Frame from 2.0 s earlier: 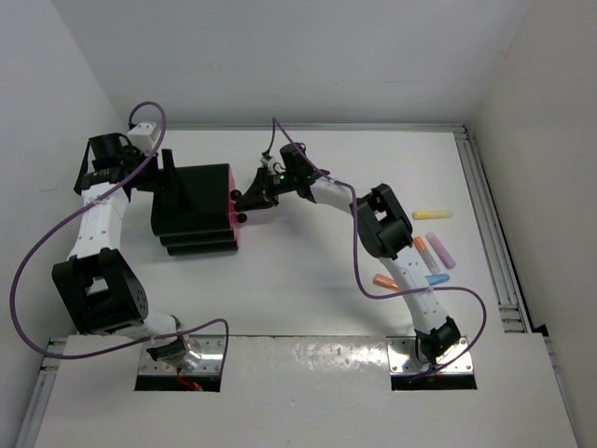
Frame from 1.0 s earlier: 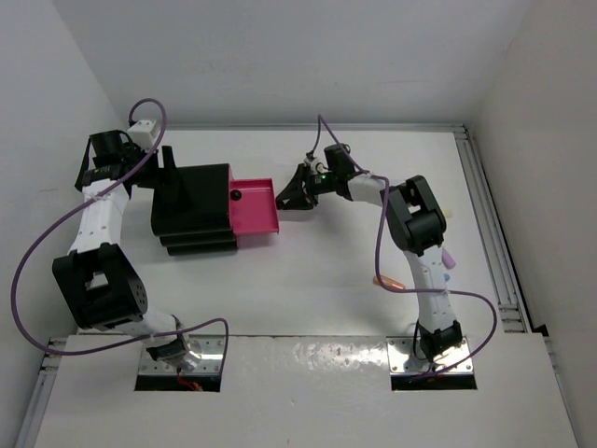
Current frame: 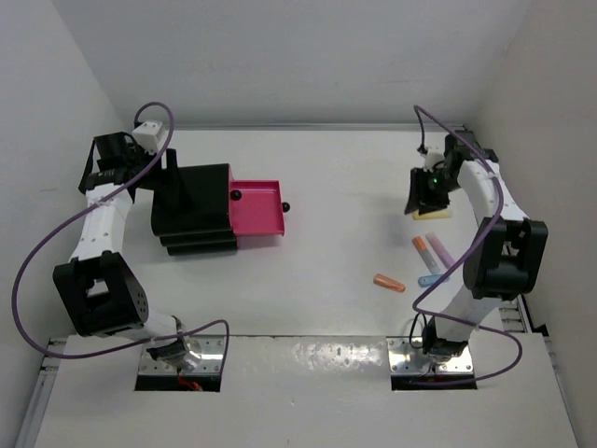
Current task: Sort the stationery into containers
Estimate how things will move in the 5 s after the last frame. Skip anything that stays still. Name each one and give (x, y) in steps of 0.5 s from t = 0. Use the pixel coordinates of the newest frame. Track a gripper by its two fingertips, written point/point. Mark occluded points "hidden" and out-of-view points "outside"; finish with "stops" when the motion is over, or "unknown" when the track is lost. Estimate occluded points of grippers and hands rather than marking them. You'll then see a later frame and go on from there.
orange-capped grey highlighter: (426, 255) (426, 255) (418, 248) (358, 206) (270, 192) (270, 204) (275, 206) stops
yellow highlighter: (432, 215) hidden hidden (432, 215) (432, 215) (432, 215) hidden (432, 215) (432, 215) (432, 215) (408, 205)
right gripper: (405, 214)/(420, 215) (423, 255)/(439, 250) (411, 253)/(422, 248) (354, 212)/(363, 208) (265, 195)/(275, 193) (267, 196)/(279, 197) (307, 182)/(322, 185) (408, 193)/(427, 194) (428, 207)/(437, 204) (426, 211)/(431, 216) (401, 206)/(406, 206)

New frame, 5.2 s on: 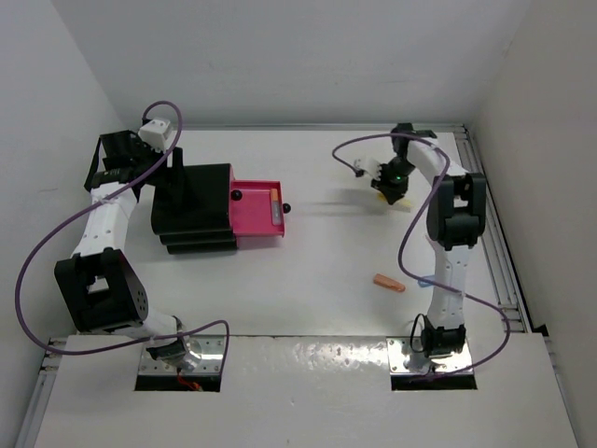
yellow highlighter: (396, 201) (317, 183) (276, 187) (267, 206) stops
lilac highlighter: (440, 250) (440, 250) (440, 250) (440, 250) (440, 250) (440, 250) (440, 250) (398, 224) (340, 192) (288, 176) (261, 182)
right gripper: (389, 203)/(395, 200) (310, 184)/(320, 182) (270, 184)/(281, 184) (259, 194)/(274, 196) (321, 208)/(339, 206) (434, 240)/(454, 230) (433, 246)/(447, 238) (390, 224)/(401, 222) (334, 192)/(341, 198) (284, 176)/(287, 184) (257, 183)/(261, 189)

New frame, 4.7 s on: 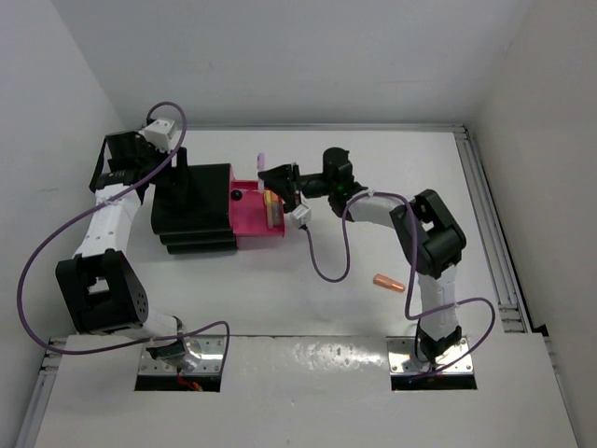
pink middle drawer: (248, 208) (248, 208) (248, 208) (248, 208) (248, 208) (248, 208) (248, 208) (238, 208) (211, 208) (200, 209) (200, 209)
orange-capped grey highlighter: (275, 206) (275, 206) hidden hidden (275, 206) (275, 206) (275, 206) (266, 206) (240, 205) hidden hidden
yellow highlighter: (269, 209) (269, 209) (269, 209) (269, 209) (269, 209) (269, 209) (269, 209) (260, 208) (234, 207) hidden hidden
lilac highlighter: (261, 173) (260, 191) (256, 204) (262, 212) (262, 213) (262, 213) (262, 213) (254, 213) hidden hidden hidden
right gripper: (258, 174)/(262, 179) (256, 192)/(261, 197) (250, 202)/(257, 212) (252, 189)/(260, 199) (301, 148)/(315, 160) (292, 198)/(298, 201) (285, 214)/(291, 216) (274, 215)/(280, 216) (248, 212)/(254, 214) (239, 211)/(246, 215) (254, 190)/(266, 197)

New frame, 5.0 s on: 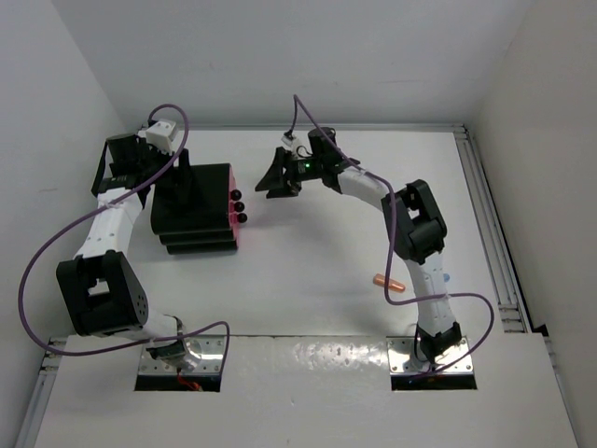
pink top drawer: (195, 196) (195, 196) (195, 196) (195, 196) (212, 196) (225, 196) (230, 196) stops
small orange cutter: (389, 283) (389, 283) (389, 283) (389, 283) (389, 283) (389, 283) (389, 283) (389, 283) (389, 283) (384, 273) (313, 173)
right gripper: (255, 189)/(267, 197) (232, 194)/(241, 201) (231, 194)/(240, 201) (231, 194)/(237, 200) (247, 194)/(252, 200) (261, 195)/(267, 202) (278, 198)/(288, 205) (360, 261)/(376, 259) (383, 282)/(394, 281) (381, 276)/(390, 275) (311, 176)/(319, 171)

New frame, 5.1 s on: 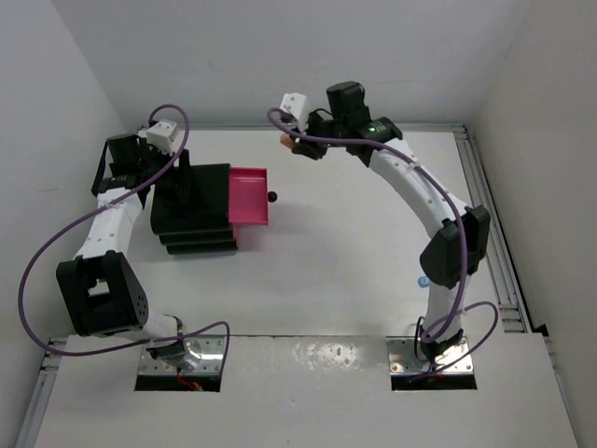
small orange cutter: (293, 145) (257, 176) (247, 194) (253, 205) (263, 206) stops
small blue cutter: (434, 280) hidden (434, 280) (434, 280) (434, 280) (434, 280) (434, 280) (430, 272) (422, 257) (339, 171) (262, 149)
right gripper: (292, 148)/(299, 143) (256, 181)/(264, 175) (245, 198)/(255, 194) (257, 198)/(276, 201) (343, 175)/(362, 182) (421, 264)/(435, 262) (419, 268)/(438, 275) (419, 266)/(434, 275) (417, 253)/(427, 259) (336, 167)/(344, 172) (257, 144)/(267, 148)

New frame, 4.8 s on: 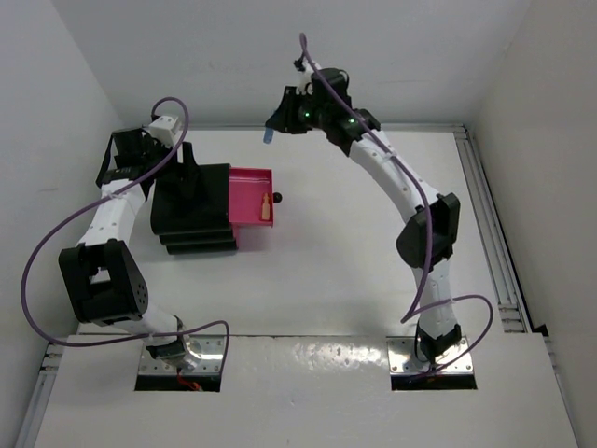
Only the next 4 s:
pink top drawer: (238, 196) (238, 196) (239, 196) (240, 197) (237, 197) (220, 196) (201, 196) (195, 196) (195, 196)
small orange cutter: (266, 206) (266, 206) (267, 207) (268, 208) (265, 209) (249, 208) hidden hidden hidden
small blue cutter: (271, 129) (248, 180) (257, 197) (260, 200) (257, 200) (241, 198) hidden hidden hidden
left gripper: (190, 199)/(175, 197) (191, 200)/(176, 198) (192, 202)/(177, 200) (192, 203)/(177, 201) (192, 203)/(177, 201) (192, 203)/(177, 201) (192, 203)/(177, 201) (198, 200)/(180, 197) (215, 194)/(189, 188)
right gripper: (266, 124)/(276, 130) (243, 176)/(253, 176) (254, 173)/(268, 173) (280, 184)/(289, 186) (277, 204)/(285, 204) (257, 207)/(268, 207) (239, 205)/(251, 205) (261, 191)/(278, 192) (341, 147)/(371, 149)

